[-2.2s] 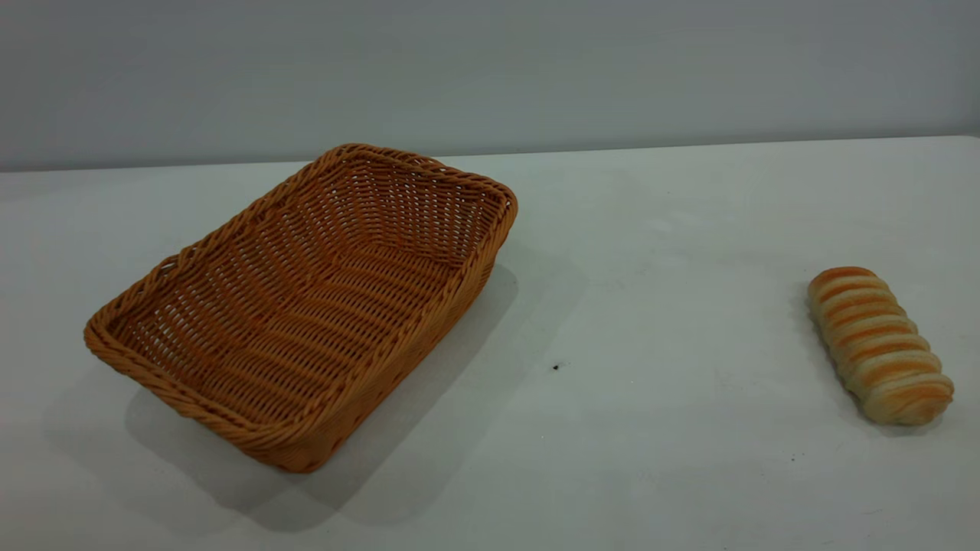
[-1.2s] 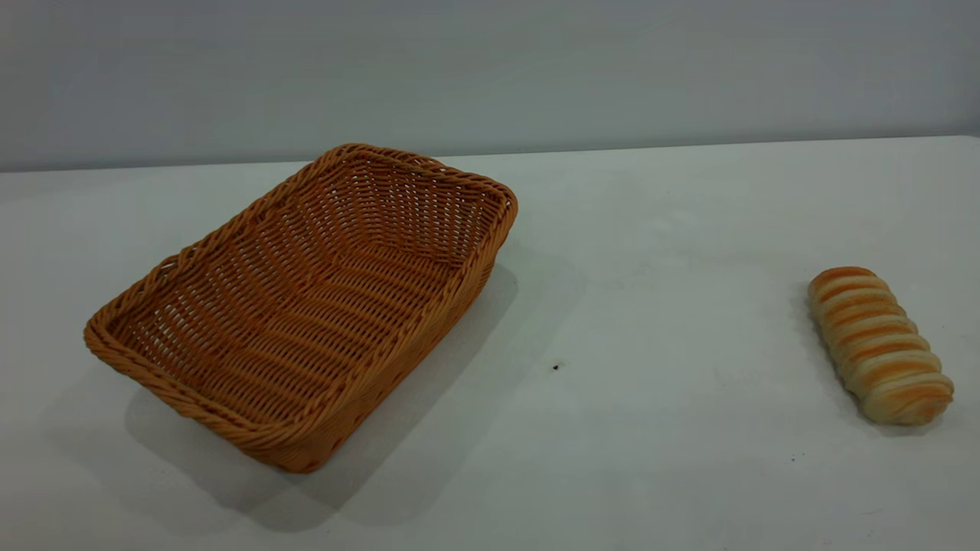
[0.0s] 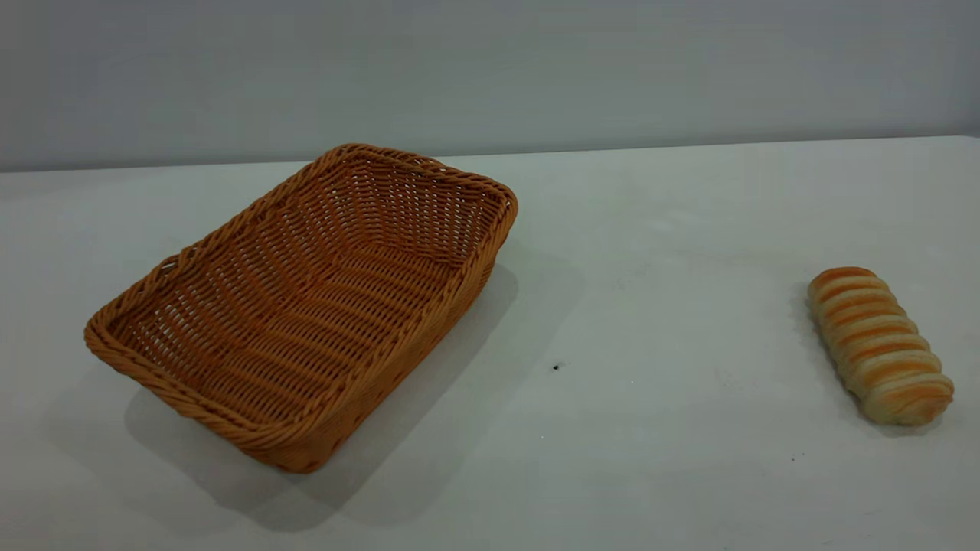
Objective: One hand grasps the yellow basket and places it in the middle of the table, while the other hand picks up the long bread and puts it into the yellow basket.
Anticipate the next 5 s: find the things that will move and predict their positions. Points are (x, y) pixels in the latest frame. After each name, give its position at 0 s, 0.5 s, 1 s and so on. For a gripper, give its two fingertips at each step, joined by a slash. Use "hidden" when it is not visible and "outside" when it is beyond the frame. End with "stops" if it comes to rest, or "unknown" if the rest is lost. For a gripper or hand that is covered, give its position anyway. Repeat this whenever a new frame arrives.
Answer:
robot's left gripper: outside outside outside (32, 306)/(107, 264) (126, 320)/(190, 275) (143, 374)/(207, 331) (158, 361)/(221, 319) (95, 354)/(171, 319) (53, 352)/(132, 314) (100, 382)/(171, 340) (120, 394)/(186, 352)

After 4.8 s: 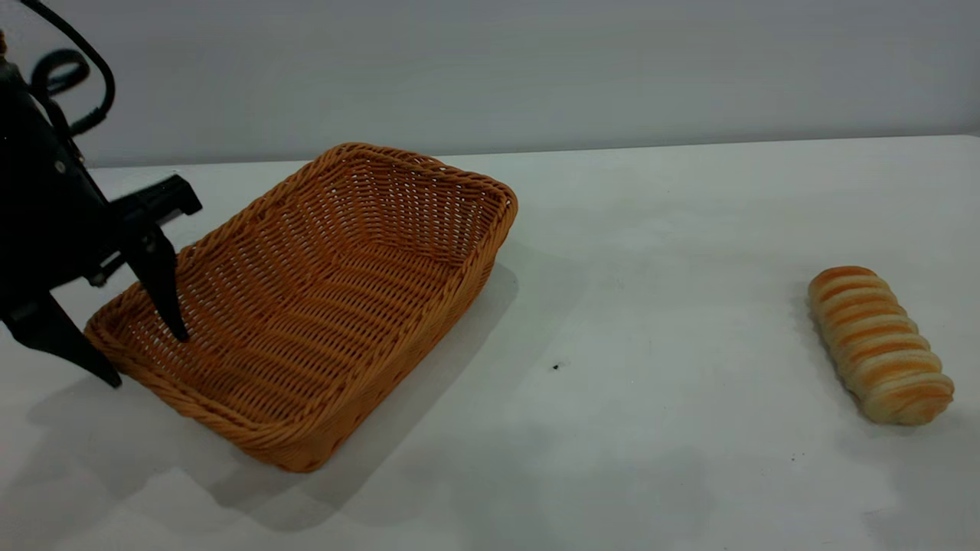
yellow-brown wicker basket: (311, 303) (319, 303) (354, 298) (387, 277) (472, 246) (467, 312) (474, 340) stops
robot's left gripper: (113, 377)/(180, 335) (135, 391)/(196, 351) (178, 378)/(190, 369) (208, 308)/(221, 299) (271, 281)/(282, 274) (282, 323)/(293, 318) (290, 335)/(308, 328) (272, 343)/(336, 314) (233, 197)/(296, 176) (203, 104)/(266, 82) (185, 60)/(247, 34)
robot's right gripper: outside outside outside outside outside outside outside outside (938, 239)/outside (860, 323)/(938, 301) (848, 331)/(916, 314)

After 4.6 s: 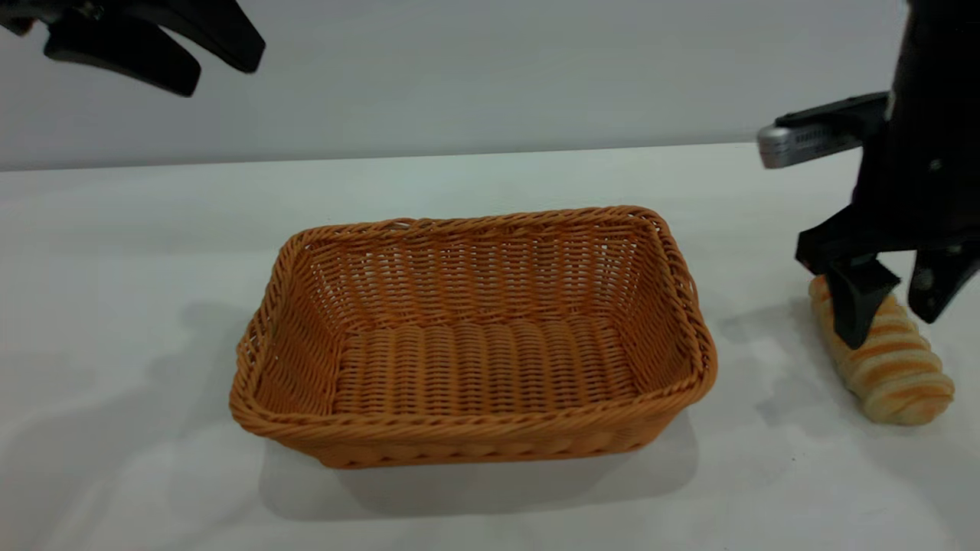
long ridged bread: (879, 346) (879, 346) (879, 346) (879, 347) (882, 347) (900, 264) (824, 168) (657, 221) (524, 275) (499, 329) (475, 383)
robot's left gripper: (197, 87)/(259, 63) (182, 54)/(244, 28) (176, 50)/(238, 22) (177, 51)/(238, 24) (177, 51)/(238, 24) (177, 51)/(238, 24) (176, 49)/(238, 22) (176, 49)/(238, 21) (150, 12)/outside outside outside
robot's right gripper: (848, 334)/(922, 312) (854, 336)/(922, 322) (828, 340)/(893, 332) (836, 363)/(885, 356) (874, 355)/(878, 355) (895, 262)/(899, 261) (823, 166)/(827, 165) (571, 177)/(574, 176) (534, 270)/(537, 268) (524, 283)/(562, 260) (548, 248)/(588, 221)

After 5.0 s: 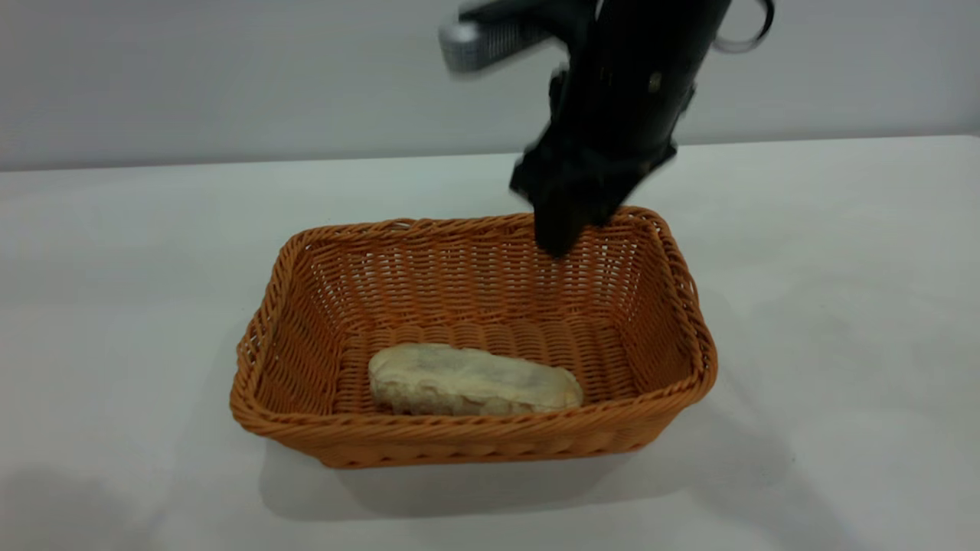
robot's right gripper: (548, 248)/(588, 221) (595, 44)/(642, 14) outside outside outside outside outside outside outside outside outside

